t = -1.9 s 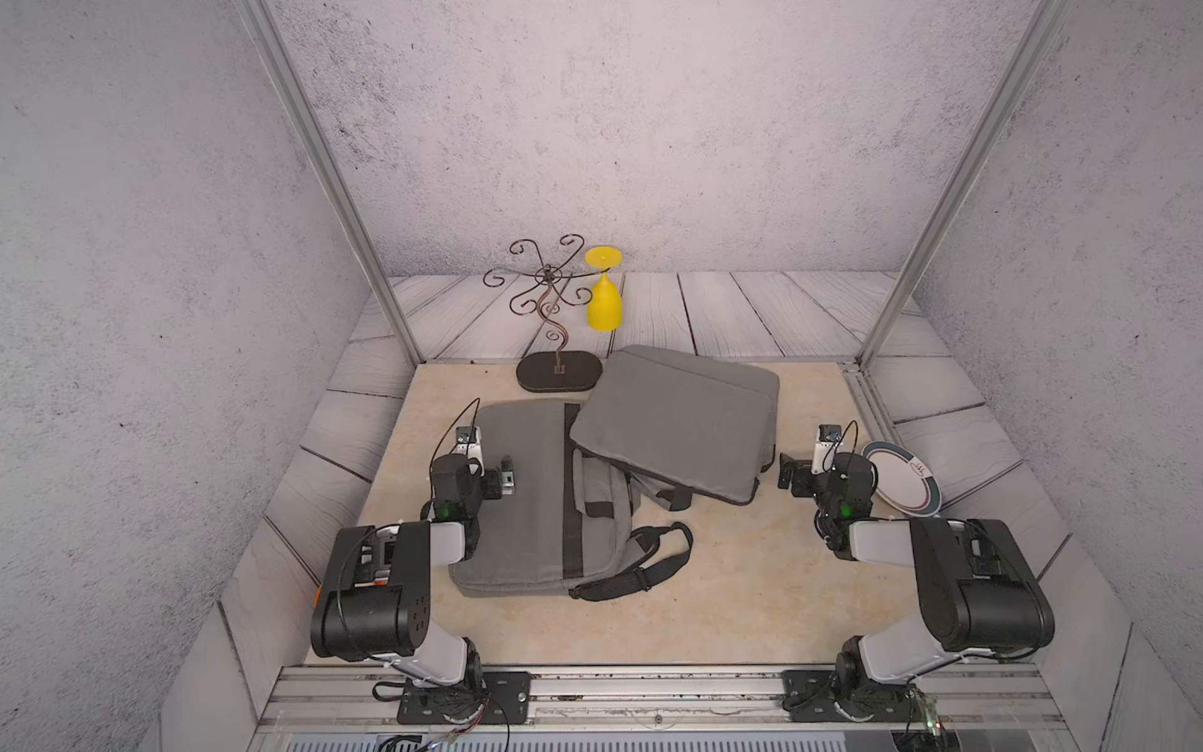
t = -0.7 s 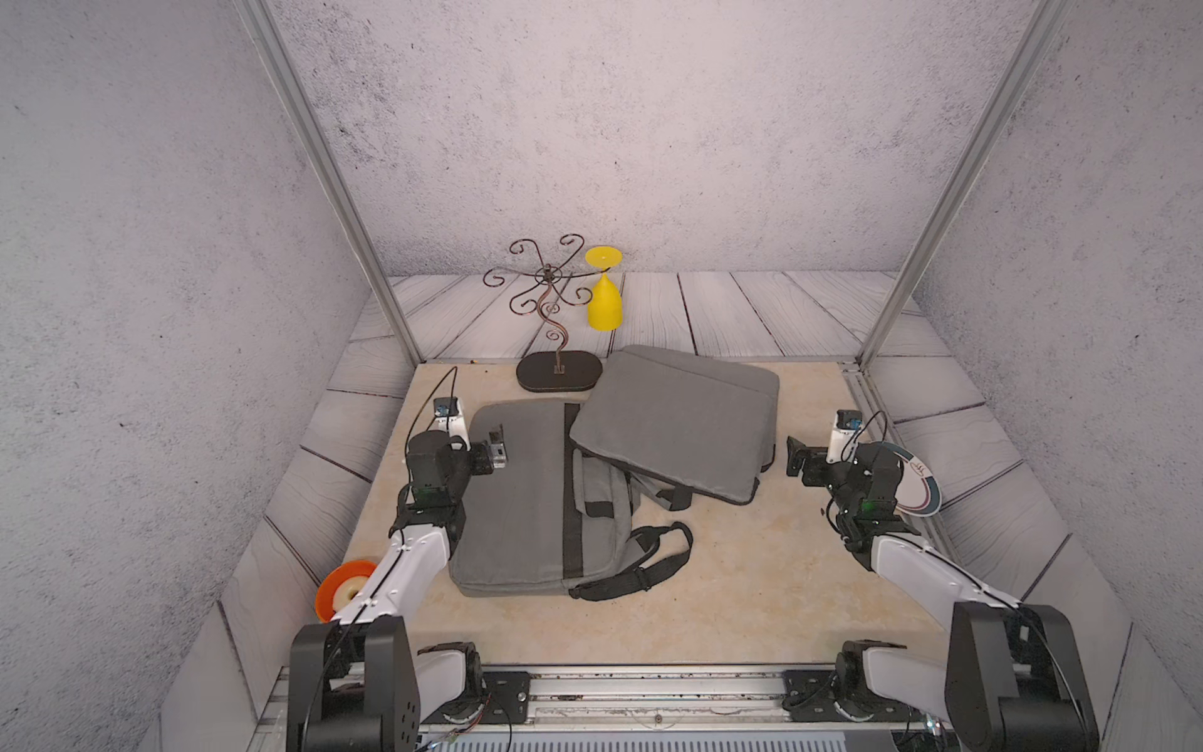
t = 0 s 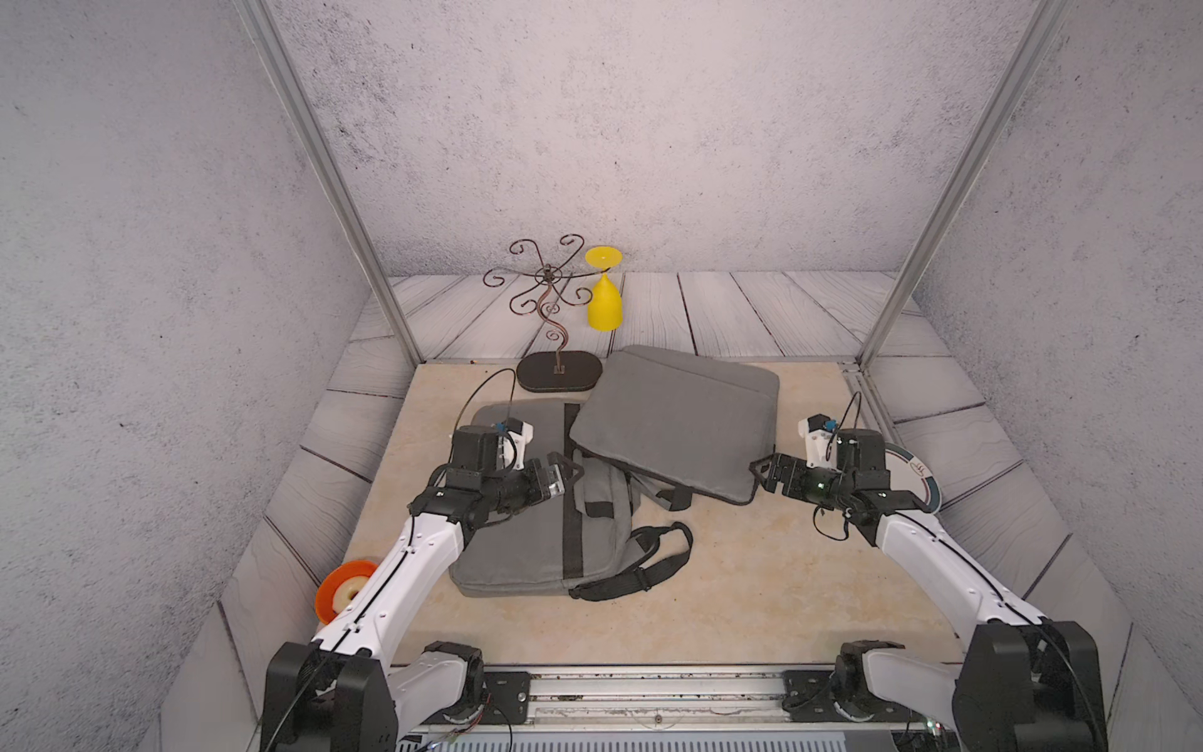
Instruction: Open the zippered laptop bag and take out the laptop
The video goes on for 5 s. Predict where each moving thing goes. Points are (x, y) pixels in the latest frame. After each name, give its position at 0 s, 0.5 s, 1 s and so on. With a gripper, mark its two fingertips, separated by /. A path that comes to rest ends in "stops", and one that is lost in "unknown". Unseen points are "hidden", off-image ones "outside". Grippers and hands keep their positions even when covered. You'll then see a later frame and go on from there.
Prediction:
grey laptop bag with shoulder strap: (545, 496) (545, 496) (545, 496) (545, 496) (545, 496) (545, 496) (545, 496) (545, 496) (524, 488) (513, 482) (511, 481)
flat grey laptop sleeve: (679, 423) (679, 423) (680, 420) (685, 408) (714, 403) (723, 406) stops
robot's left gripper: (549, 487)/(582, 471) (577, 507)/(612, 494) (582, 496)/(618, 486) (582, 489)/(619, 481) (587, 490)/(627, 484) (601, 484)/(642, 486) (607, 497)/(634, 504) (613, 500)/(613, 500) (580, 475)/(580, 475) (577, 466)/(577, 466) (563, 462)/(590, 464)
robot's right gripper: (753, 466)/(787, 476) (733, 479)/(760, 493) (740, 476)/(743, 478) (767, 435)/(770, 437) (801, 429)/(804, 431) (813, 436)/(816, 439) (804, 435)/(827, 456) (781, 447)/(804, 468) (713, 451)/(735, 464) (680, 473)/(702, 476) (660, 493)/(681, 491)

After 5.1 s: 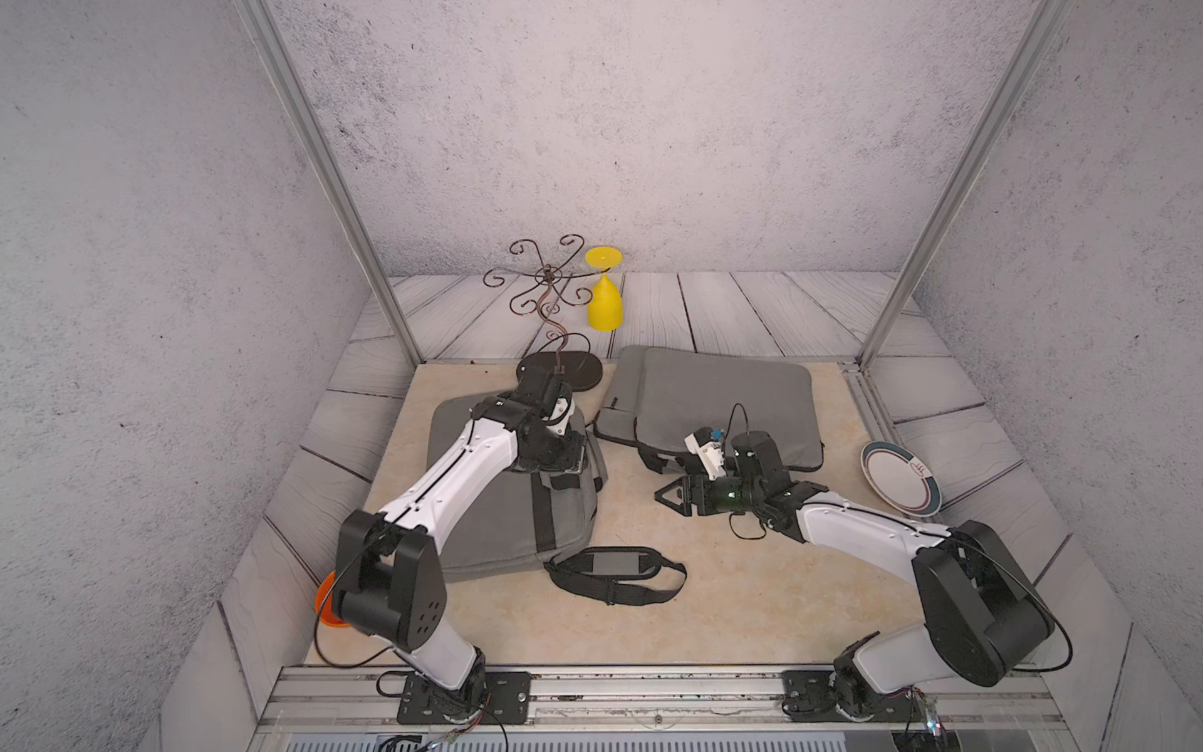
grey laptop bag with shoulder strap: (511, 481) (509, 481) (509, 481) (509, 481) (509, 481) (509, 481) (511, 481) (510, 481) (521, 479) (544, 476) (547, 470)
robot's left gripper: (558, 464)/(586, 465) (550, 555)/(585, 552) (536, 588)/(570, 579) (536, 573)/(565, 561) (525, 584)/(534, 581) (512, 588)/(521, 585) (463, 583)/(495, 557) (438, 588)/(463, 554) (457, 557)/(458, 556) (468, 544)/(469, 543) (466, 527)/(480, 516)
robot's right gripper: (656, 496)/(677, 494) (648, 499)/(670, 498) (646, 500)/(668, 500) (643, 496)/(664, 496) (638, 498)/(659, 499) (610, 502)/(631, 508) (581, 503)/(602, 508) (582, 505)/(592, 507) (587, 506)/(588, 506) stops

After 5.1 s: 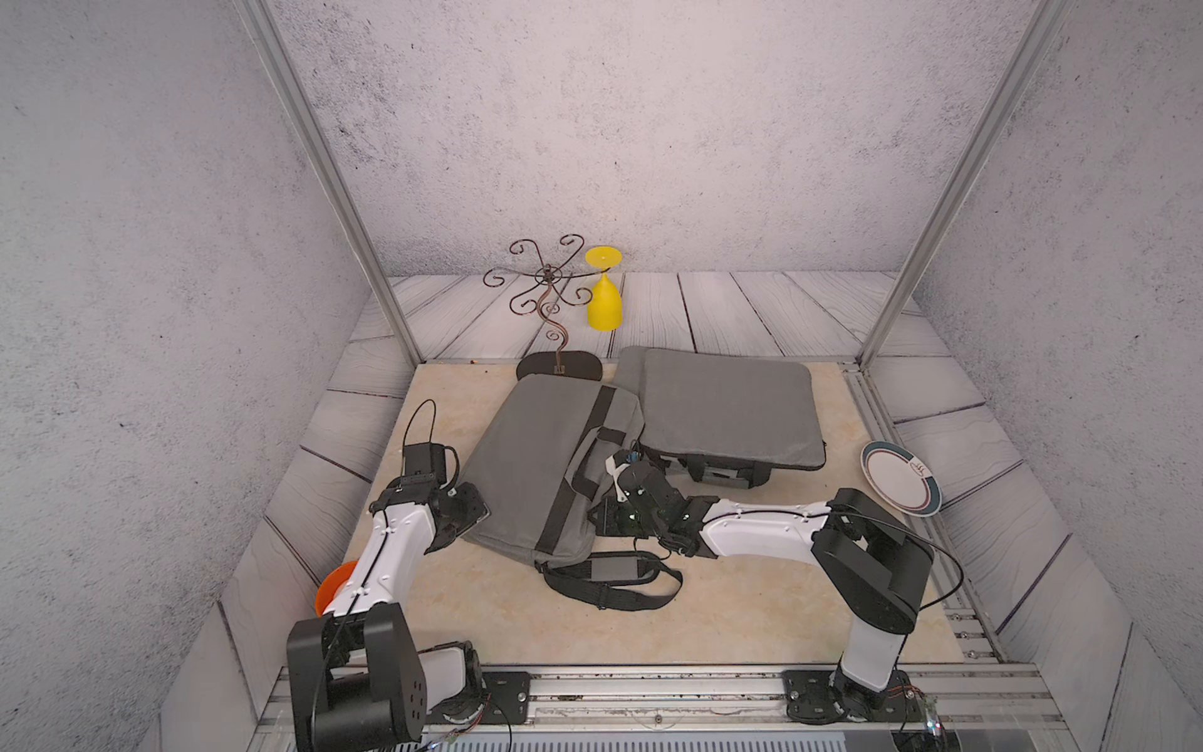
robot's left gripper: (464, 526)/(486, 510) (499, 543)/(531, 525) (522, 601)/(554, 581) (521, 587)/(544, 573) (509, 579)/(512, 578) (504, 552)/(505, 551) (503, 558)/(516, 555) (494, 563)/(523, 545) (518, 559)/(541, 528) (512, 559)/(533, 524) (535, 566)/(553, 529)

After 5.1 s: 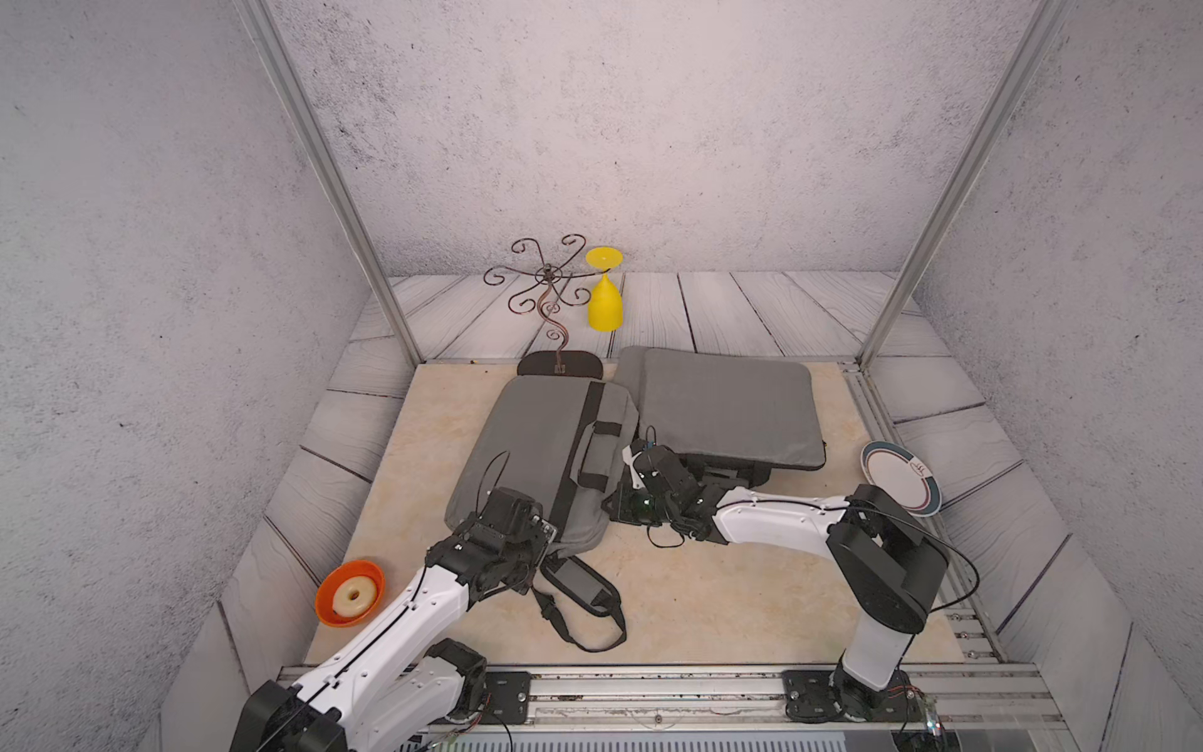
robot's left gripper: (533, 568)/(551, 531) (534, 542)/(539, 532) (539, 532)/(542, 528) (546, 530)/(548, 527) (548, 527)/(551, 524) (549, 527)/(552, 523) (550, 527)/(552, 523) (551, 527)/(554, 524) (549, 528)/(551, 524) (539, 529)/(542, 526) (529, 532)/(532, 529)
robot's right gripper: (604, 502)/(606, 502) (607, 500)/(608, 500) (608, 491)/(626, 493) (630, 532)/(643, 523) (582, 561)/(587, 551) (569, 551)/(575, 541) (563, 546)/(569, 537) (572, 540)/(572, 540) (599, 537)/(600, 536) (630, 520)/(631, 519) (622, 524)/(634, 512)

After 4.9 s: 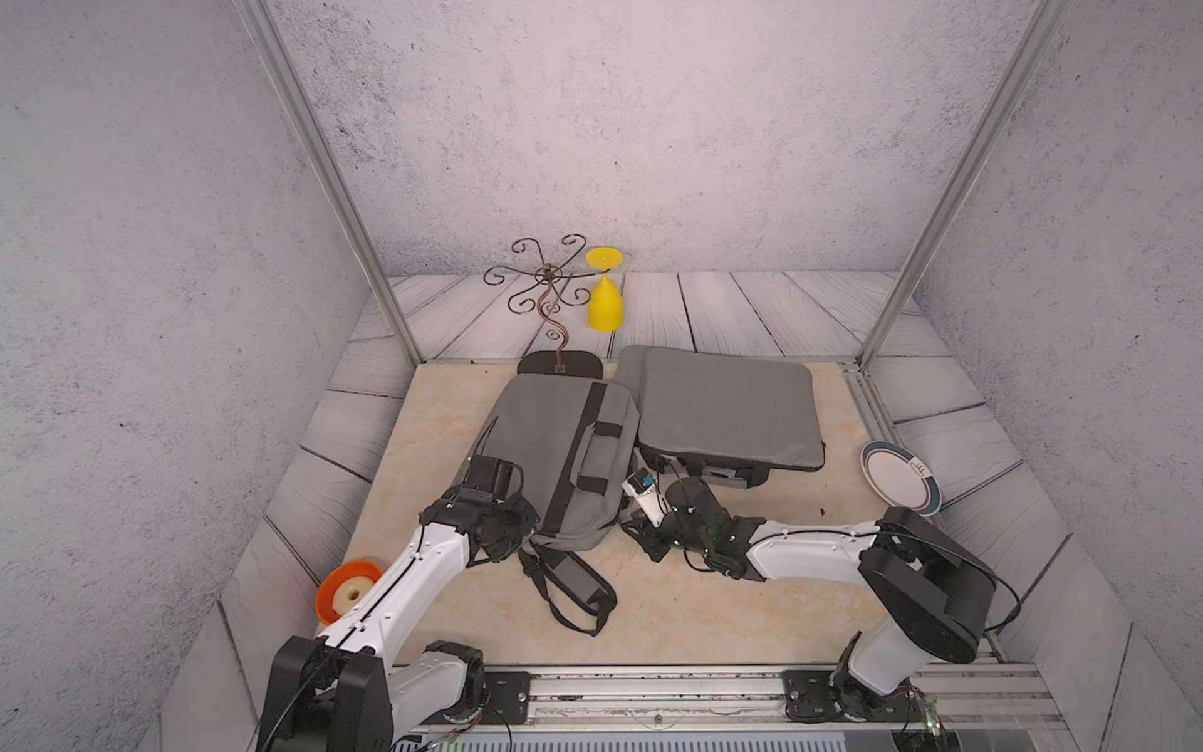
grey laptop bag with shoulder strap: (545, 459) (545, 459) (545, 458) (546, 459) (548, 468) (564, 462) stops
robot's left gripper: (530, 532)/(533, 529) (530, 533)/(533, 530) (529, 534)/(532, 531) (518, 528)/(521, 526) (494, 526)/(498, 524) (480, 488)/(483, 487) (481, 473)/(485, 472) (464, 463)/(491, 454) (460, 506)/(490, 488) (471, 535)/(489, 516) (484, 519)/(484, 519)
robot's right gripper: (623, 525)/(632, 516) (625, 464)/(650, 461) (615, 460)/(635, 464) (611, 458)/(612, 458) (597, 483)/(599, 483) (565, 515)/(570, 514) (539, 540)/(556, 535) (556, 549)/(582, 529) (576, 527)/(603, 505) (581, 541)/(608, 519) (571, 542)/(597, 525)

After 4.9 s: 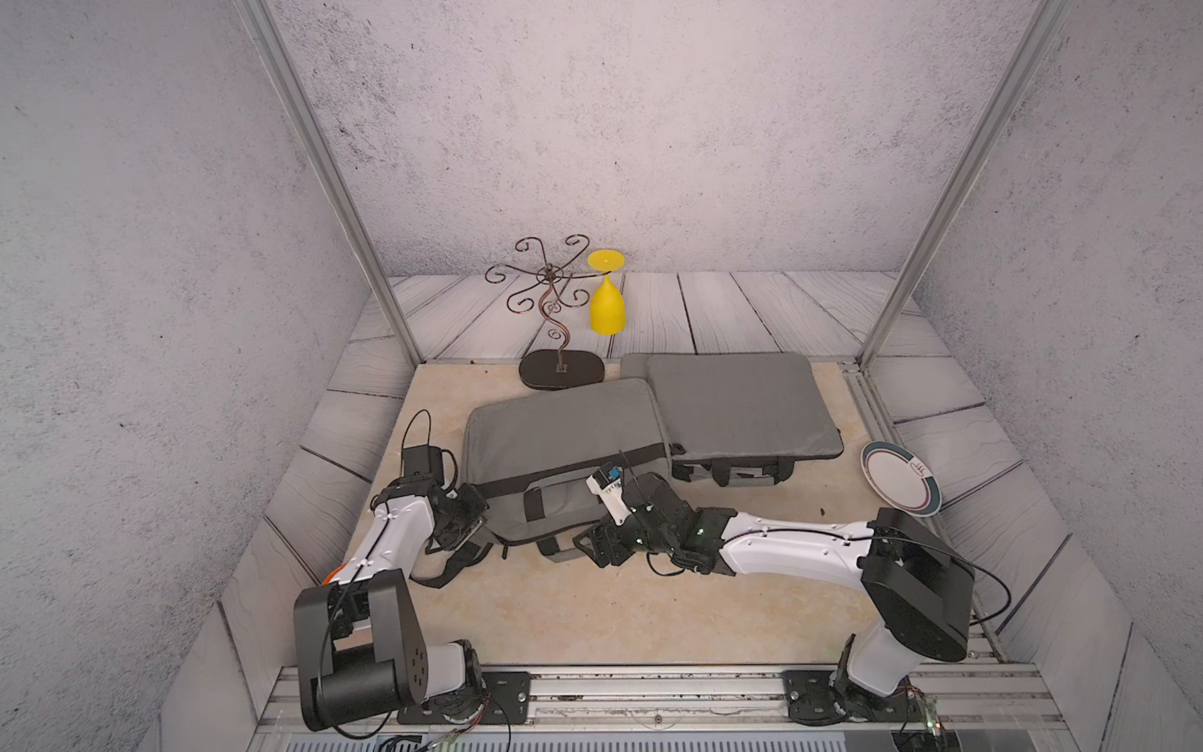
robot's right gripper: (574, 542)/(600, 523) (539, 559)/(560, 541) (516, 556)/(533, 538) (505, 543)/(520, 529) (511, 532)/(513, 529) (543, 534)/(544, 533) (609, 511)/(610, 510) (664, 485)/(665, 485) (678, 472)/(683, 469) (666, 478)/(696, 478) (645, 479)/(670, 487)

